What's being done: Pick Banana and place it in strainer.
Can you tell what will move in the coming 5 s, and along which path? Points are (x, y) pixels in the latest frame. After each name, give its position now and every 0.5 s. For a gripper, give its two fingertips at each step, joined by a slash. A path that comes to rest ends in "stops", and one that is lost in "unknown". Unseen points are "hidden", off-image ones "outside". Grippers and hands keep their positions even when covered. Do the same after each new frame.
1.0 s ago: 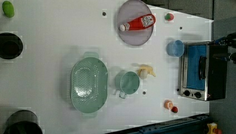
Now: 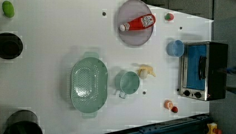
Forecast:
peeled yellow banana: (146, 71) (146, 71) (146, 71) (146, 73) (146, 73) (146, 72) (168, 73) (194, 78) (160, 89) (126, 99) (90, 101)
black two-finger gripper: (216, 70)/(223, 88) (169, 74)/(179, 88) (156, 67)/(165, 79) (145, 69)/(152, 80) (143, 69)/(150, 76) (143, 68)/(149, 73) (164, 69)/(171, 74) (190, 72)/(199, 80) (156, 82)/(165, 91) (122, 92)/(131, 101) (89, 95)/(96, 104)

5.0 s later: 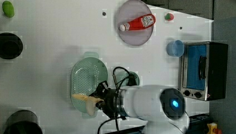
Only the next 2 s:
peeled yellow banana: (90, 102) (92, 94) (87, 93) stops
black two-finger gripper: (89, 96)/(96, 104) (93, 85)/(98, 103) (102, 73)/(107, 97) (152, 64)/(160, 86) (211, 56)/(216, 77)

